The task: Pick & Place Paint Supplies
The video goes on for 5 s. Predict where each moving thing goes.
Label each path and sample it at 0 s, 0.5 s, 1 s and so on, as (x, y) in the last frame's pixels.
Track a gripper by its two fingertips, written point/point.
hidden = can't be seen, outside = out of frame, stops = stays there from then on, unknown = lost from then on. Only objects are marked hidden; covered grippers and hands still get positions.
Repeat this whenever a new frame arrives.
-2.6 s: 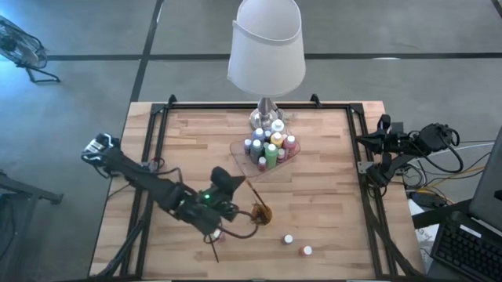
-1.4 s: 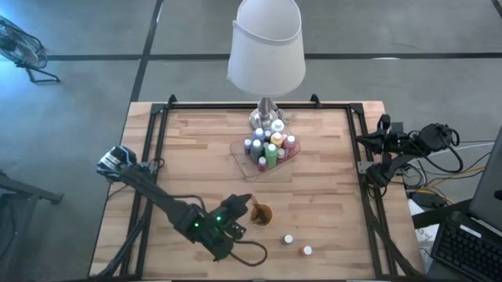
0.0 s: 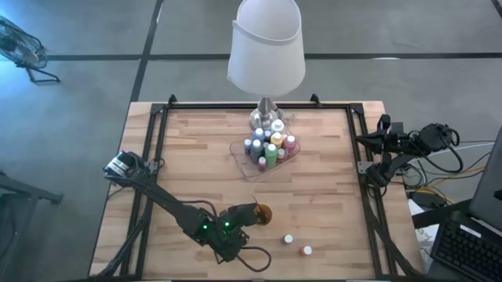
robot's left gripper: (256, 204)/(255, 205) (256, 202)/(254, 203) (244, 194)/(243, 196) (231, 187)/(232, 191) (217, 173)/(217, 179) (199, 179)/(198, 185) (199, 195)/(198, 200) (206, 207)/(204, 212) (207, 212)/(204, 217) (208, 220)/(205, 223) (208, 223)/(205, 226)

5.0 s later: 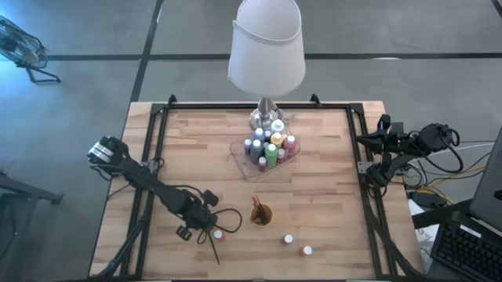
paintbrush with orange bristles: (212, 243) (216, 242) (215, 243) (220, 240) (238, 228) (256, 217) (258, 200) (260, 204) (261, 207) stops
robot's left gripper: (208, 223)/(205, 226) (206, 225)/(206, 225) (206, 226)/(206, 226) (204, 226)/(204, 226) (218, 232)/(218, 232) (242, 187)/(242, 187) (249, 182)/(249, 182) (254, 184)/(254, 184) (257, 195)/(257, 195) (258, 198)/(258, 198) (258, 202)/(257, 202)

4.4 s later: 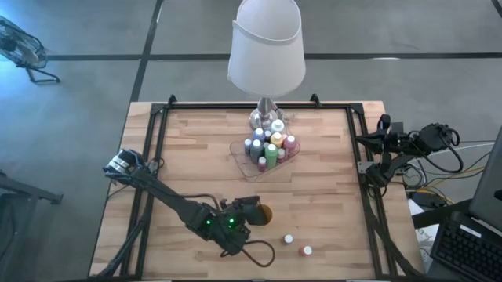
robot's left gripper: (258, 197)/(258, 197) (259, 202)/(258, 202) (257, 202)/(254, 203) (231, 212)/(229, 218) (208, 211)/(207, 218) (204, 216)/(202, 223) (206, 223)/(205, 229) (207, 223)/(204, 230) (209, 222)/(205, 234) (215, 226)/(212, 238) (216, 229)/(212, 241)

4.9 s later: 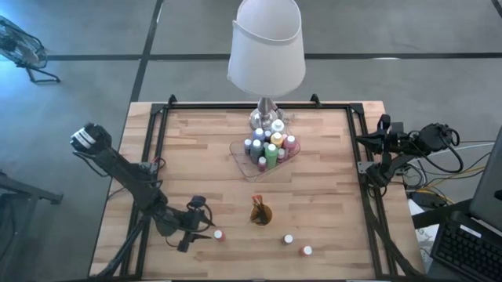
red paint bottle with white cap: (220, 236) (220, 236) (220, 236) (220, 235) (220, 235) (222, 224) (227, 198) (232, 170) (237, 148) stops
robot's left gripper: (215, 229)/(211, 241) (217, 229)/(213, 241) (221, 233)/(217, 244) (223, 232)/(220, 244) (222, 232)/(220, 241) (222, 233)/(220, 240) (225, 211)/(225, 219) (227, 164)/(229, 172) (234, 139)/(237, 145) (235, 140)/(238, 145) (239, 144)/(242, 149)

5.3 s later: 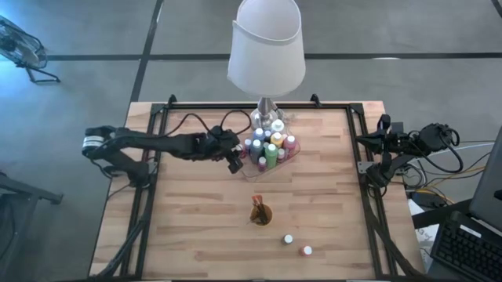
robot's left gripper: (240, 144)/(243, 149) (242, 146)/(245, 151) (242, 147)/(245, 152) (242, 147)/(246, 153) (242, 147)/(246, 153) (241, 145)/(245, 151) (239, 140)/(243, 146) (249, 162)/(249, 170) (255, 214)/(250, 225) (272, 233)/(264, 247) (283, 241)/(275, 254)

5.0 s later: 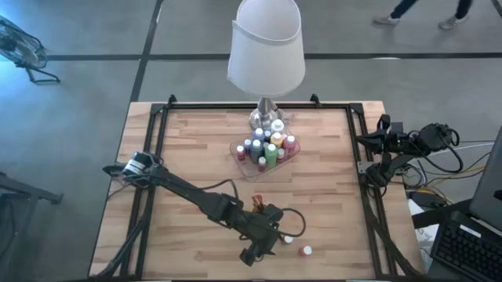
robot's left gripper: (283, 241)/(275, 254) (261, 214)/(257, 228) (218, 176)/(217, 191) (204, 168)/(203, 182) (208, 172)/(207, 186) stops
robot's right gripper: (354, 139)/(354, 139) (354, 139)/(354, 139) (355, 134)/(355, 134) (350, 156)/(350, 156) (315, 191)/(315, 191) (326, 232)/(326, 232) (320, 253)/(321, 251) (314, 256)/(315, 246) (309, 258)/(310, 244) (303, 260)/(305, 246) (301, 258)/(302, 246)

